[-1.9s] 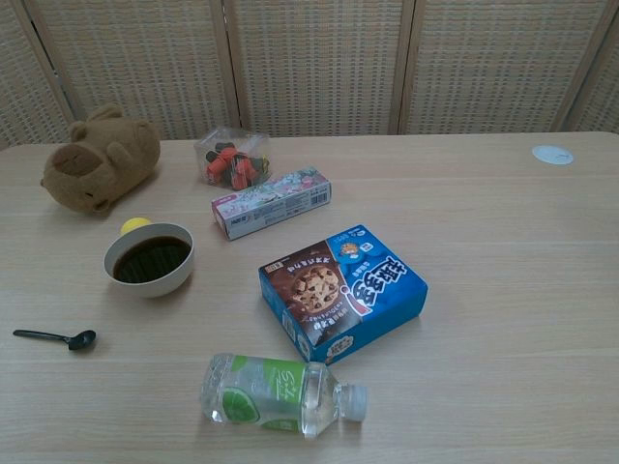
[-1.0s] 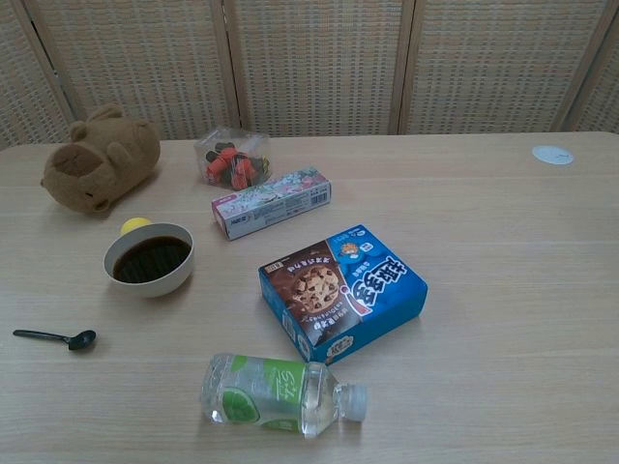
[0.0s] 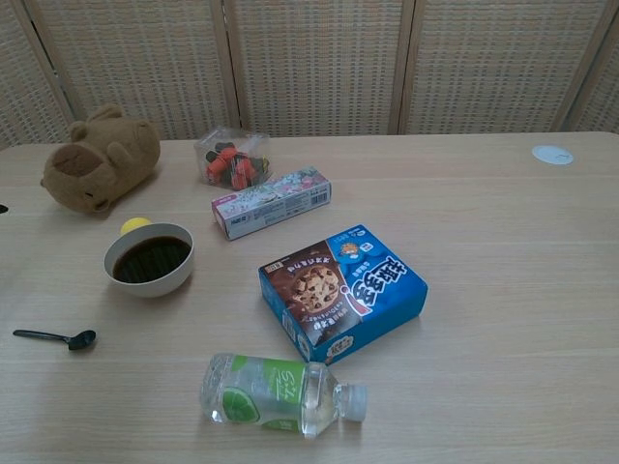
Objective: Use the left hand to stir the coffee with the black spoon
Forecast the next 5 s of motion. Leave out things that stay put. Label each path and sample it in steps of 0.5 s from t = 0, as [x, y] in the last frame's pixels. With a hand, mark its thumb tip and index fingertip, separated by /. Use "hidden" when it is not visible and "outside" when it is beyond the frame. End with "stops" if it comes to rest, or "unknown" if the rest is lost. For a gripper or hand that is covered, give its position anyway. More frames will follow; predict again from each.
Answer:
black plastic spoon: [60, 338] [60, 338] [60, 338] [62, 337] [64, 336] [63, 336] [63, 336] [59, 322] [45, 295] [47, 241] [89, 233]
left robot hand: outside [2, 324]/[14, 304] [23, 335]/[35, 317] [30, 337]/[40, 322] [34, 337]/[43, 324] [34, 337]/[41, 327] [34, 338]/[40, 329] [32, 328]/[32, 321] [16, 298]/[15, 291] [20, 232]/[19, 225] [69, 209]/[69, 205]

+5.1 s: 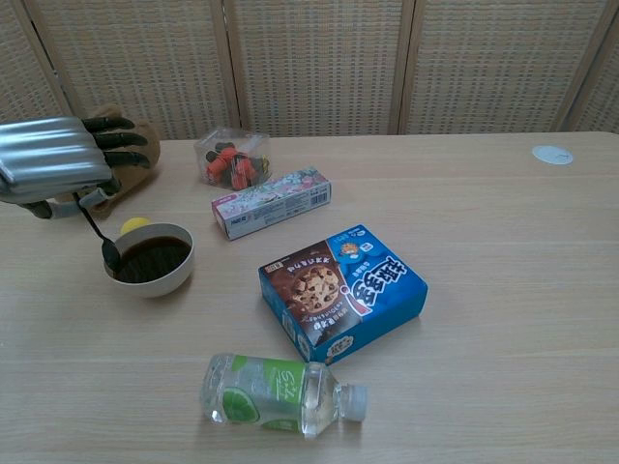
black plastic spoon: [99, 234] [141, 243] [166, 238] [157, 233] [153, 239] [172, 238] [162, 239] [171, 246] [166, 240] [153, 239] [144, 239]
left robot hand: [80, 207]/[81, 204] [132, 221]/[132, 217] [157, 212]/[158, 208] [144, 206]/[146, 202] [144, 216]/[145, 212] [162, 212]/[163, 209] [153, 214]/[154, 210] [167, 223]/[168, 219] [157, 217]/[158, 213] [141, 215]/[142, 211] [128, 215]/[130, 211]

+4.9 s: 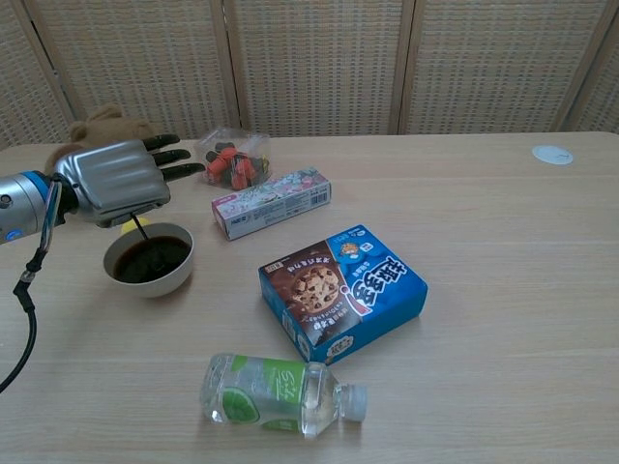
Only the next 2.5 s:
black plastic spoon: [146, 239] [138, 241] [177, 243] [172, 247] stops
left robot hand: [131, 216]/[133, 212] [117, 213]/[118, 209] [126, 223]/[206, 178] [78, 207]/[141, 136] [0, 184]/[32, 110] outside

